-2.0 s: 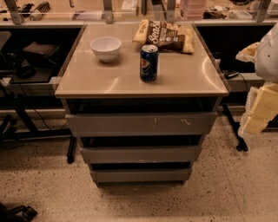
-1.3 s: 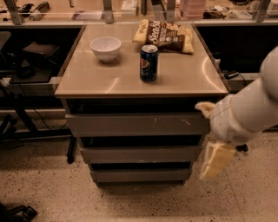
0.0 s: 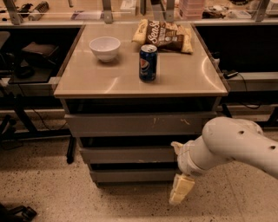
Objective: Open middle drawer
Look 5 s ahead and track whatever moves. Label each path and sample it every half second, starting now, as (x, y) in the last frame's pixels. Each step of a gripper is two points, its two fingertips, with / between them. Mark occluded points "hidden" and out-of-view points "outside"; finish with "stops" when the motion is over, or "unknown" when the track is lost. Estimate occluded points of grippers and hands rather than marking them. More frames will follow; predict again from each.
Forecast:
robot gripper: (172, 144)/(173, 202) (169, 140)/(168, 198) (165, 137)/(163, 194) (164, 135)/(160, 189) (163, 132)/(160, 183) (157, 135)/(153, 184) (155, 140)/(149, 187) (154, 143)/(149, 188) (153, 140)/(149, 182) (152, 142)/(147, 183) (152, 144)/(144, 184)

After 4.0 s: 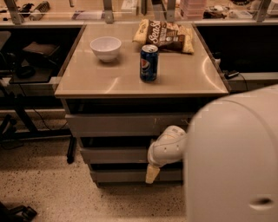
gray wooden drawer: (141, 149) (141, 149) (141, 149) (141, 150) (142, 150) (142, 150) (142, 151) (142, 152) (142, 153) (142, 155) (142, 156)
robot gripper: (153, 140)/(149, 182) (152, 142)/(147, 183) (152, 144)/(144, 184) (151, 145)/(143, 186) (151, 146)/(144, 184) (151, 148)/(144, 177) (150, 152)/(146, 169) (149, 155)/(147, 165) (149, 157)/(147, 165) stops

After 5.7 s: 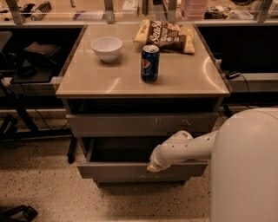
gray wooden drawer: (142, 158) (142, 159) (142, 160) (142, 162) (142, 163) (142, 163) (142, 165) (142, 165) stops
robot gripper: (150, 160)/(149, 169) (150, 160)/(149, 169) (150, 162)/(149, 172) (151, 166)/(150, 175) (151, 168)/(150, 177) (151, 169)/(151, 179) (152, 172)/(151, 182) (152, 173)/(152, 183) (156, 174)/(155, 184) (158, 175)/(157, 186) (159, 176)/(158, 186)

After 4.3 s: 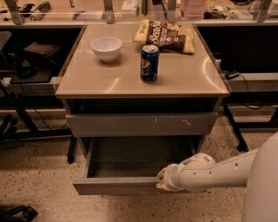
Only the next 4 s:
robot gripper: (158, 175)/(157, 186) (158, 175)/(158, 186) (160, 177)/(159, 188) (163, 181)/(162, 190) (170, 188)/(169, 193) outside outside outside (195, 219)/(195, 220)

